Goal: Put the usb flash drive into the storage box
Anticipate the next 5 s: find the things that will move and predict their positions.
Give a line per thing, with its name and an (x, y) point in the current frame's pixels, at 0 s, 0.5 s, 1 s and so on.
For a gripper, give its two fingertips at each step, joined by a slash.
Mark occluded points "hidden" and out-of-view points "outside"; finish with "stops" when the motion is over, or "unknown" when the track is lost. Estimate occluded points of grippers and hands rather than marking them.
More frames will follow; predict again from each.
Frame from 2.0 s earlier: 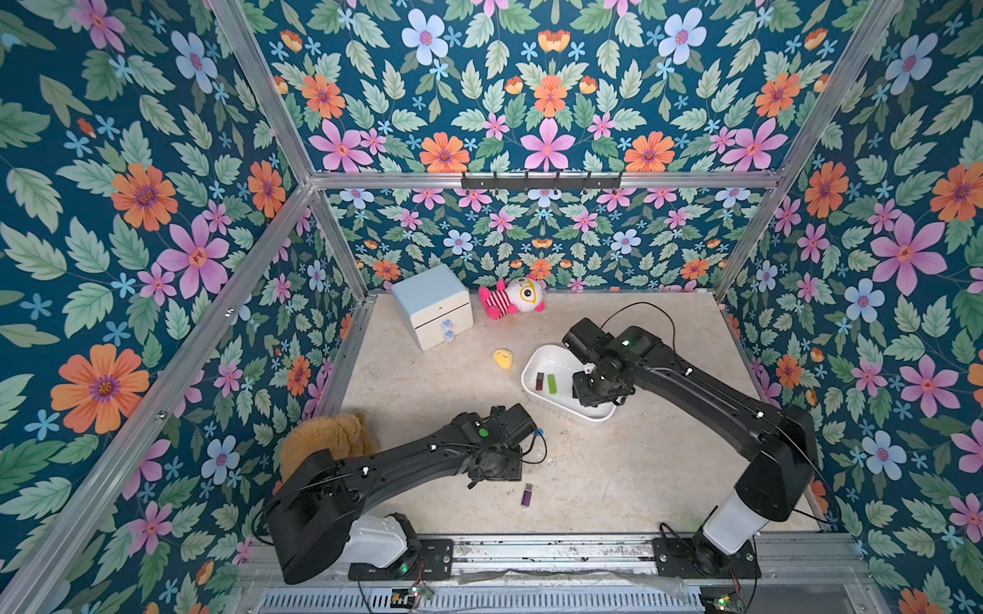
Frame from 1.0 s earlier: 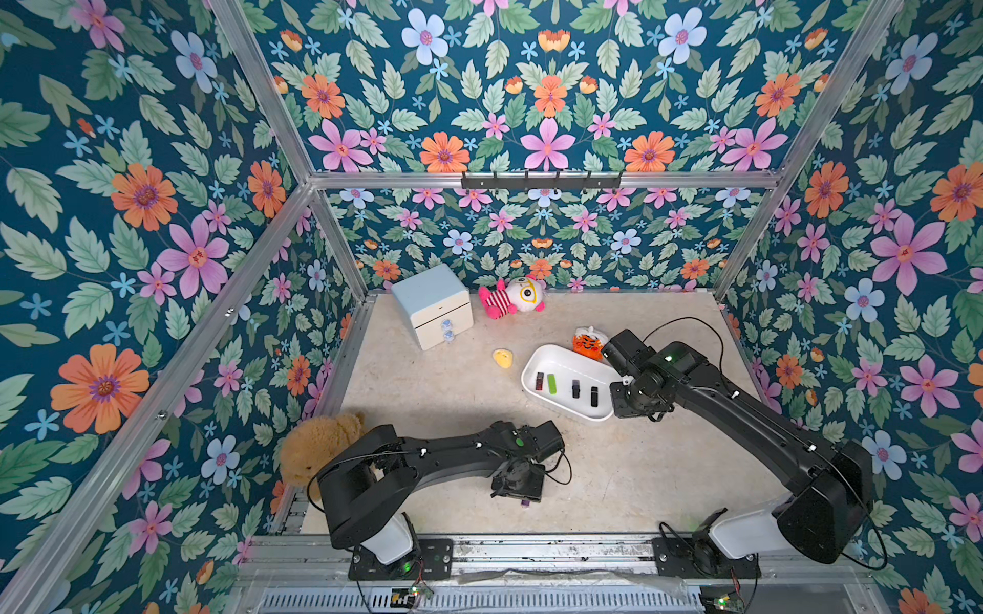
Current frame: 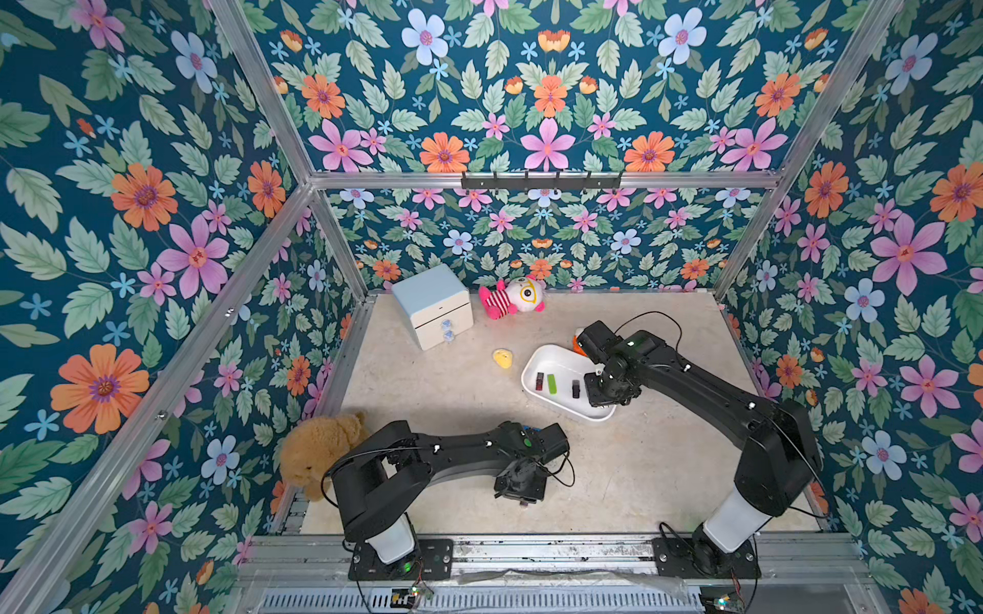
robot's right gripper: (600, 399)/(605, 398) (588, 395)/(592, 394) (587, 391)/(591, 390) (586, 387)/(590, 386) (585, 387)/(589, 387) (583, 389)/(592, 387) (583, 378)/(596, 375) (588, 371)/(602, 368) stops

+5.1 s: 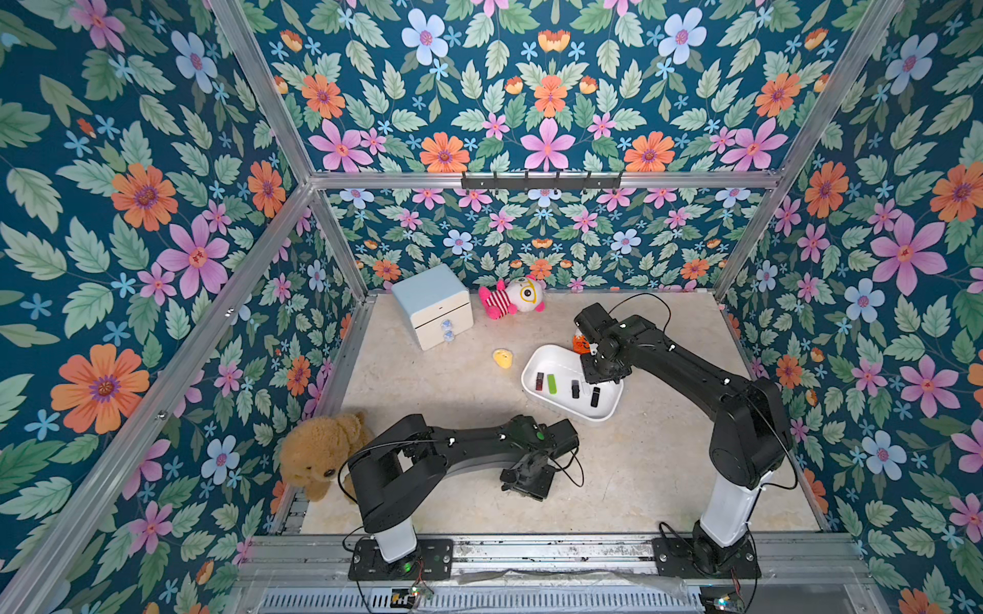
robot's left gripper: (520, 488)/(536, 494) (521, 488)/(532, 492) (521, 492)/(527, 494) (529, 461)/(536, 463) (536, 386)/(542, 388) (548, 375)/(554, 376) (558, 372)/(564, 373) (561, 378)/(567, 379) (561, 377)/(572, 380) (534, 371)/(553, 376) (504, 422)/(524, 426)
robot's right gripper: (592, 376)/(606, 373) (593, 376)/(607, 373) (592, 378)/(606, 375) (597, 375)/(611, 373) (627, 371)/(643, 372) (653, 382)/(670, 385) (656, 391)/(673, 395) stops

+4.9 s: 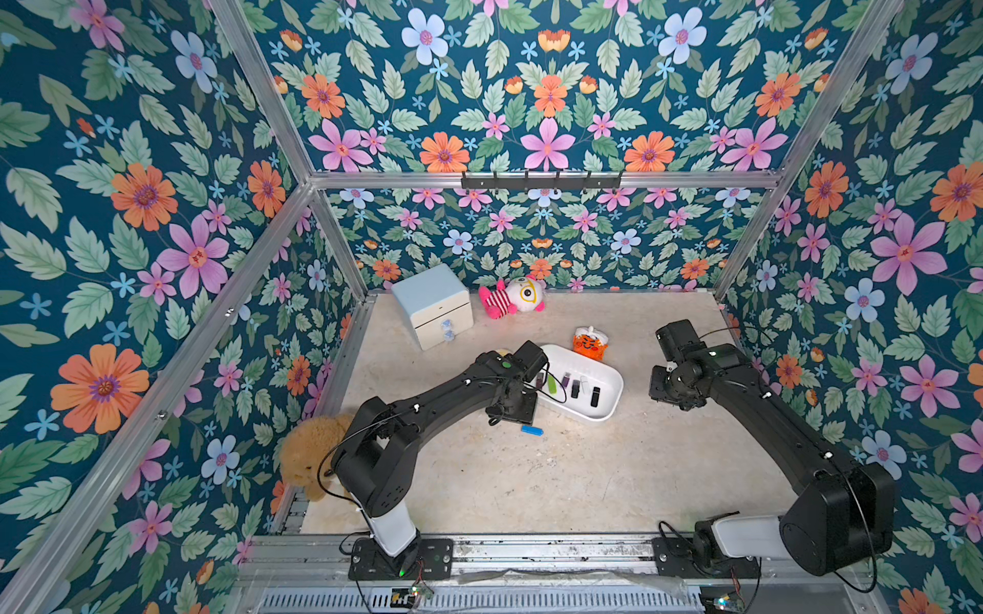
robot's left gripper: (507, 414)/(527, 418) (502, 423)/(523, 427) (503, 420)/(524, 423) (501, 424)/(522, 427) (510, 417)/(532, 420) (521, 427)/(544, 433) (518, 431)/(539, 439) (521, 430)/(542, 438) (520, 433)/(539, 441) (528, 437)/(542, 443) (529, 432)/(544, 438)

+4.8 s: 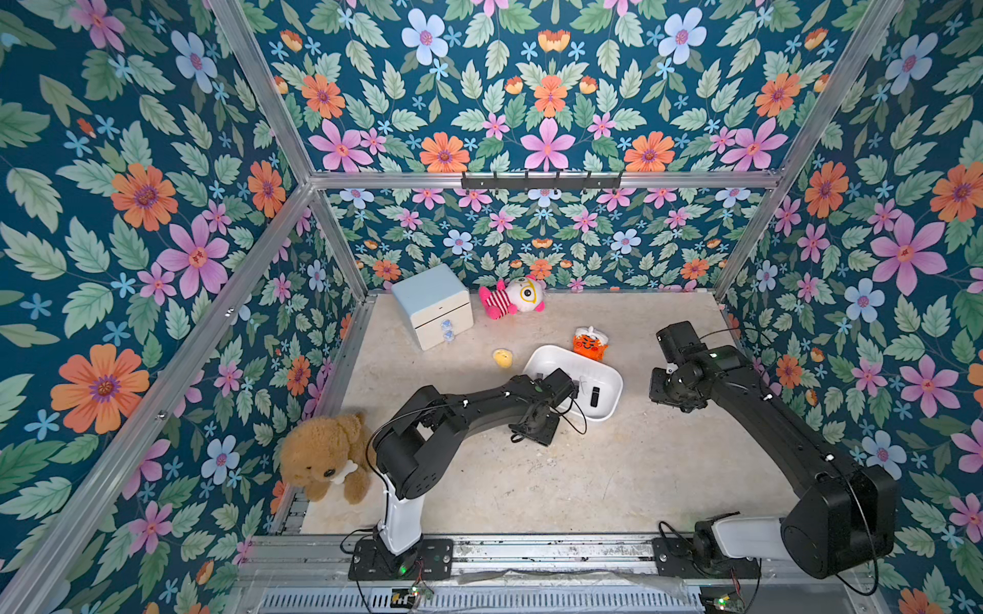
robot's left gripper: (528, 431)/(544, 437) (532, 434)/(539, 437) (532, 436)/(536, 438) (530, 436)/(535, 438) (538, 411)/(543, 412) (547, 377)/(551, 379) (553, 369)/(558, 370) stops

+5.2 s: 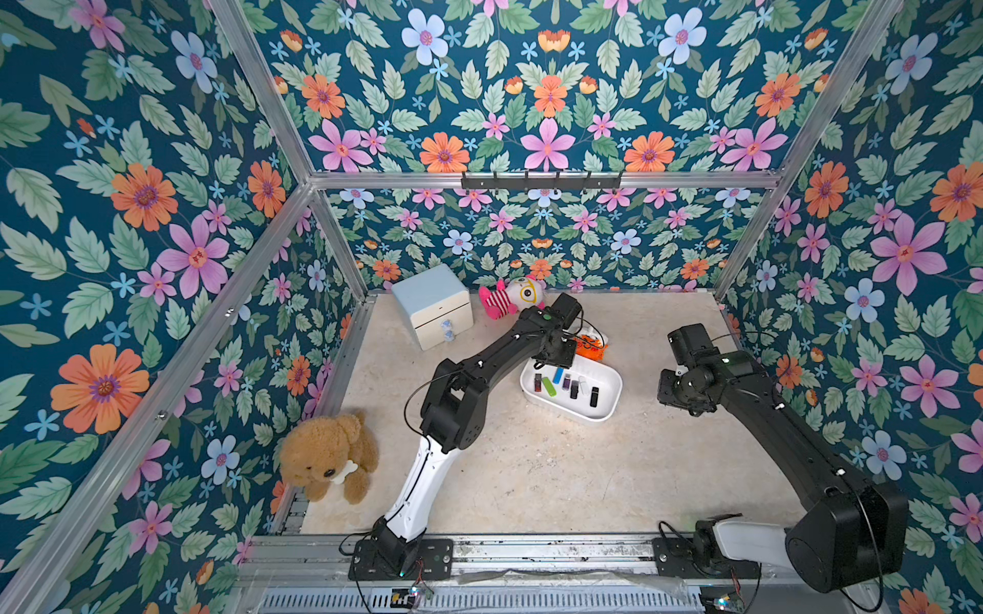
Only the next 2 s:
robot's left gripper: (554, 359)/(568, 362) (463, 334)/(502, 334) (387, 377)/(426, 370) (386, 389)/(424, 383) (382, 377)/(419, 369)
robot's right gripper: (663, 396)/(680, 400) (649, 388)/(691, 399) (668, 390)/(710, 402) (681, 385)/(724, 397) (669, 383)/(709, 392)

